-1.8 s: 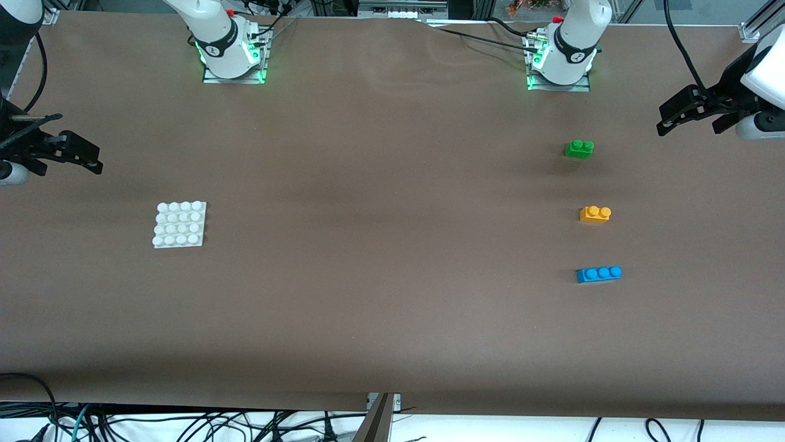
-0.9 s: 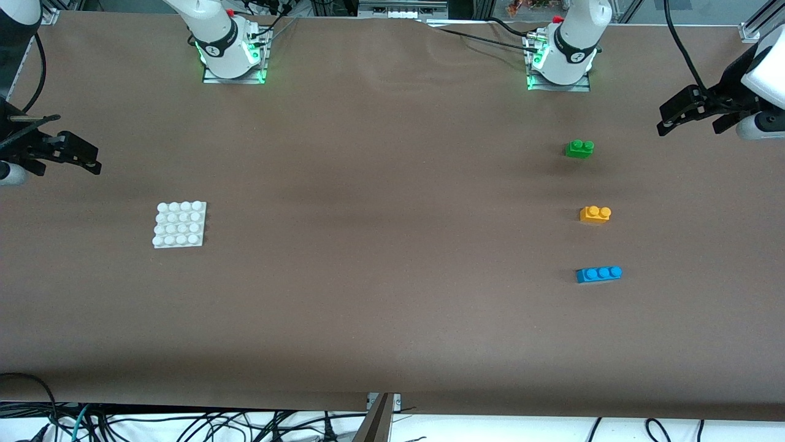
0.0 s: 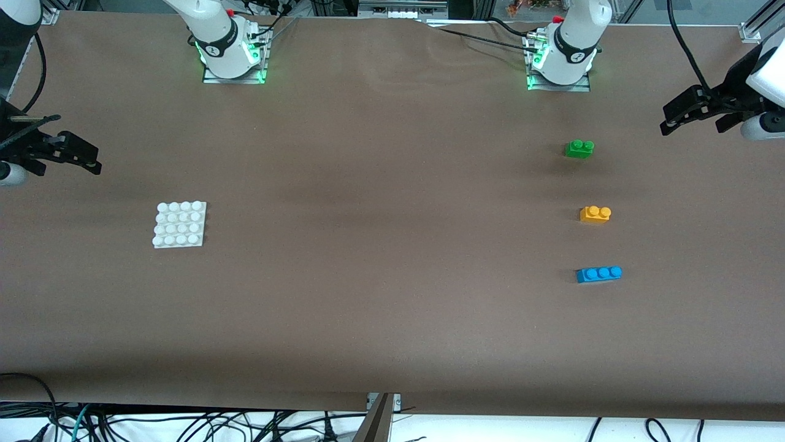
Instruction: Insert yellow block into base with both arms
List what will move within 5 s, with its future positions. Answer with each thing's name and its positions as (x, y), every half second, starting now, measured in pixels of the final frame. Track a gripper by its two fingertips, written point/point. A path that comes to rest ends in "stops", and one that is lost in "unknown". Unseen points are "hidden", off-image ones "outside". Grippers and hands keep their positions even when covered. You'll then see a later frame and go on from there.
robot's right gripper: (46, 171)/(97, 170) (47, 171)/(98, 170) (48, 170)/(99, 169) (48, 174)/(99, 172) (48, 173)/(99, 172) (52, 173)/(102, 172) (72, 191)/(118, 190) (90, 213)/(131, 214) (118, 223)/(155, 225) (135, 228)/(169, 230) (145, 227)/(178, 229)

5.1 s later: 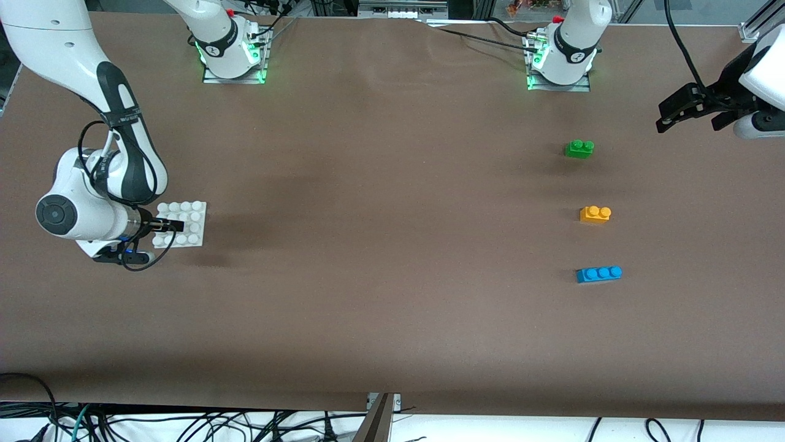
white studded base: (180, 225) (180, 225) (180, 225) (180, 225) (180, 225) (182, 225) (187, 226) (199, 227) (219, 229) (240, 230) (264, 230)
robot's right gripper: (146, 225)/(179, 227) (151, 219)/(183, 221) (153, 219)/(185, 221) (155, 220)/(187, 222) (156, 221)/(187, 222) (156, 221)/(188, 222) (157, 222)/(189, 222) (173, 225)/(204, 226) (194, 227)/(226, 227) (217, 228)/(248, 229) (241, 229)/(272, 228)

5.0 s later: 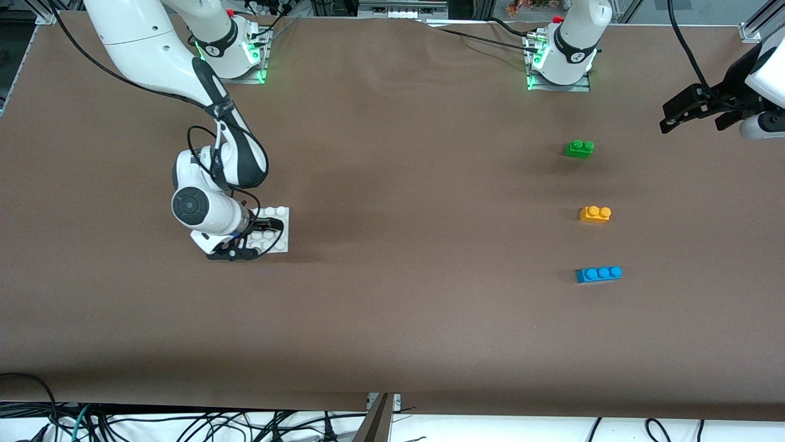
white studded base: (265, 230) (295, 228) (322, 226) (349, 220) (373, 212) (384, 209) stops
robot's left gripper: (665, 127)/(716, 124) (667, 130)/(717, 126) (656, 160)/(701, 154) (632, 189)/(672, 183) (615, 200)/(650, 194) (600, 208)/(633, 204) (589, 208)/(621, 207) (585, 213)/(616, 212) (584, 213)/(614, 212) (585, 211)/(607, 211) (592, 217)/(614, 216)
robot's right gripper: (242, 229)/(273, 228) (272, 227)/(302, 226) (300, 224)/(331, 225) (327, 217)/(357, 220) (353, 207)/(383, 210) (367, 203)/(398, 204) (371, 206)/(402, 207) (370, 209)/(402, 209) (318, 238)/(352, 234) (247, 255)/(285, 251) (166, 246)/(209, 245)

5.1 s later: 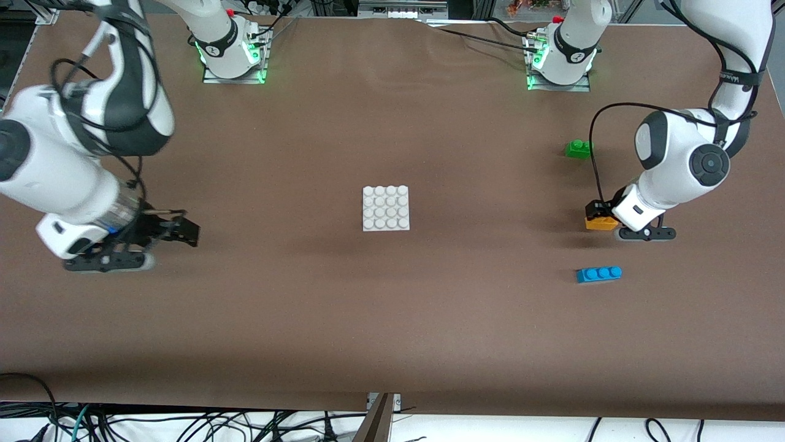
yellow block: (601, 221) (539, 215) (486, 210) (432, 206) (402, 204) hidden hidden hidden hidden hidden hidden
robot's left gripper: (590, 217)/(613, 217) (529, 209)/(552, 211) (450, 195)/(474, 196) (408, 203)/(431, 201) (386, 192)/(408, 189) (377, 183)/(400, 181) (374, 187)/(396, 186) (374, 188)/(396, 187) (375, 190)/(397, 189) stops
robot's right gripper: (151, 244)/(194, 242) (106, 223)/(151, 222) (79, 209)/(125, 208) (45, 198)/(93, 198) (28, 191)/(79, 190) (33, 188)/(83, 186) stops

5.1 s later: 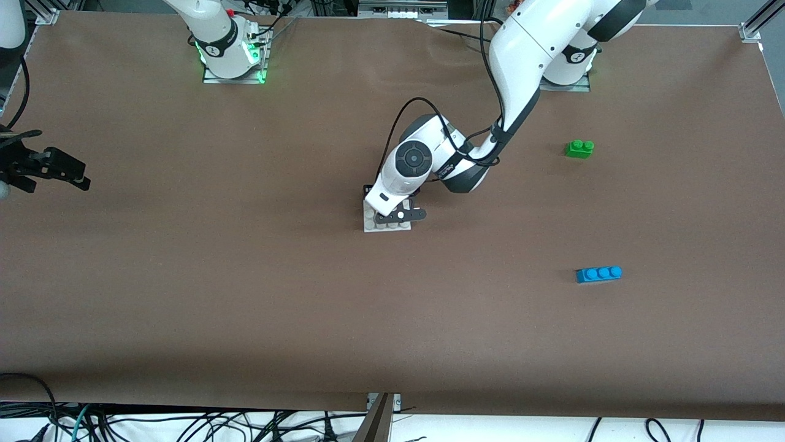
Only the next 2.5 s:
robot's left gripper: (373, 197)/(398, 194) (367, 202)/(399, 198) (396, 202)/(431, 196) (468, 191)/(507, 184) (553, 159)/(597, 152) (631, 129)/(678, 123)

